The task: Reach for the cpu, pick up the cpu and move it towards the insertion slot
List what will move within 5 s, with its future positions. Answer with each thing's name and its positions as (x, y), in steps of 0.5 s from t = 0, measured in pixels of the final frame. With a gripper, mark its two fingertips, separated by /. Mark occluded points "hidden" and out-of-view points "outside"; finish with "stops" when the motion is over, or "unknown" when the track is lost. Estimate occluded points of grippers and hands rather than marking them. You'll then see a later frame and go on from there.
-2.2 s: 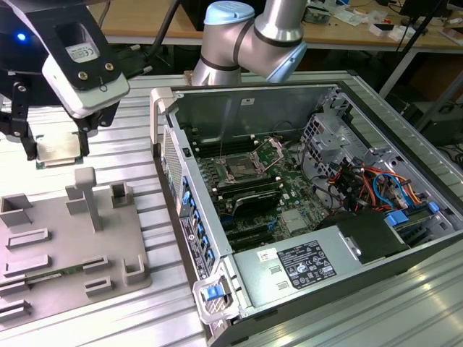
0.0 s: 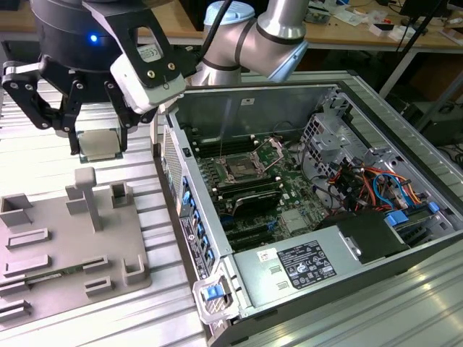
square silver CPU chip: (100, 145) (104, 145) (109, 144) (113, 144) (118, 143) (123, 143) (128, 142) (133, 141) (137, 141) (141, 141) (145, 140)
gripper: (118, 154)/(78, 159) (124, 153)/(85, 158) (126, 153)/(87, 158) (129, 153)/(90, 157) (136, 152)/(98, 156) (140, 151)/(102, 156) (144, 151)/(107, 155) (148, 150)/(112, 155) (153, 149)/(116, 154) (157, 149)/(121, 153) (160, 149)/(124, 153)

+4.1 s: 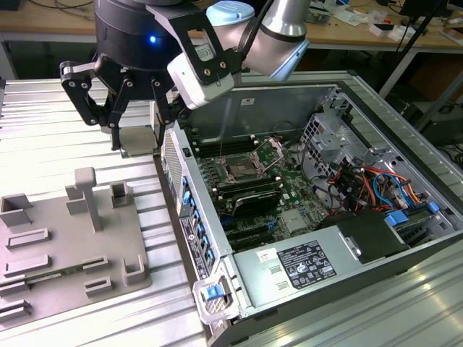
square silver CPU chip: (138, 141) (142, 141) (146, 140) (150, 140) (159, 139) (172, 137) (178, 137) (179, 137) (181, 136) (187, 136) (194, 135)
gripper: (154, 149)/(118, 154) (157, 149)/(121, 153) (161, 148)/(125, 153) (164, 148)/(128, 152) (171, 147)/(137, 151) (186, 145)/(152, 149) (191, 145)/(159, 149) (191, 145)/(159, 149) (191, 145)/(159, 149) (193, 145)/(160, 148) (203, 143)/(172, 147)

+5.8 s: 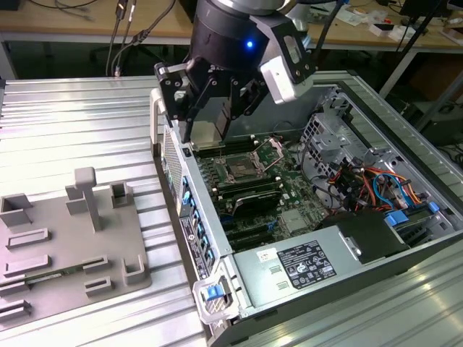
square silver CPU chip: (205, 134) (210, 134) (214, 134) (217, 134) (220, 134) (223, 134) (226, 134) (229, 134) (234, 133) (240, 133) (247, 132)
gripper: (214, 142)/(184, 146) (220, 142)/(190, 145) (224, 142)/(194, 145) (226, 141)/(197, 145) (229, 141)/(200, 145) (231, 141)/(203, 144) (234, 141)/(206, 144) (236, 140)/(208, 144) (240, 140)/(213, 143) (247, 139)/(220, 143) (256, 138)/(229, 142)

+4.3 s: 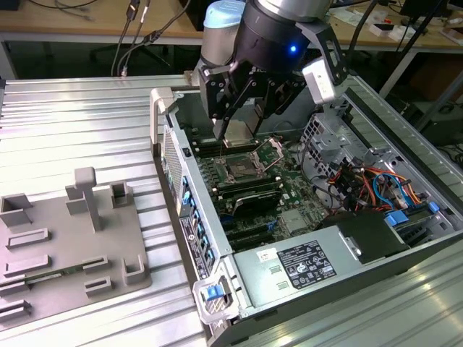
square silver CPU chip: (237, 133) (244, 132) (251, 132) (256, 131) (257, 127) (260, 125) (266, 123) (272, 121) (276, 120) (278, 119) (277, 115)
gripper: (244, 140)/(216, 143) (253, 139)/(226, 142) (259, 138)/(233, 141) (262, 137)/(236, 140) (261, 133)/(236, 136) (265, 130)/(241, 132) (272, 128)/(248, 130) (276, 127)/(253, 129) (280, 126)/(257, 128) (283, 125)/(260, 127) (282, 121)/(259, 124)

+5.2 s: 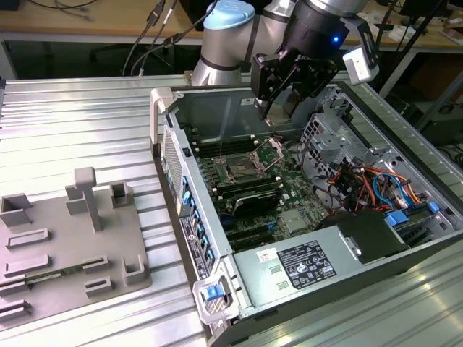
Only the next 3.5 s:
square silver CPU chip: (276, 114) (275, 111) (274, 108) (273, 106) (271, 104) (268, 103) stops
gripper: (281, 120)/(259, 122) (281, 116)/(259, 118) (280, 114)/(258, 116) (278, 111)/(257, 114) (276, 110)/(255, 112) (274, 108)/(252, 110) (274, 108)/(252, 110) (271, 105)/(249, 107)

